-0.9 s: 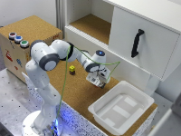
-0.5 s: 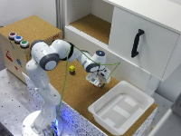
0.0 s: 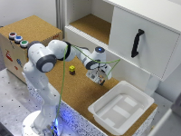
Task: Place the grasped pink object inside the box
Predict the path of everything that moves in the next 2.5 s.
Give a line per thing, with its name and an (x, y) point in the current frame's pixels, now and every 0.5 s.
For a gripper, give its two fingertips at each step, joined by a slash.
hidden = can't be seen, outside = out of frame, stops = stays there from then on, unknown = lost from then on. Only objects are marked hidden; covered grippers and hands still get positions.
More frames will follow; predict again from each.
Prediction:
pinkish-red block: (100, 79) (103, 75) (111, 85) (119, 96) (124, 105) (125, 109)
gripper: (103, 78)/(100, 76) (106, 73)/(104, 71) (113, 79)/(110, 76) (123, 93)/(121, 90) (129, 104)/(128, 101) (129, 107)/(128, 104)

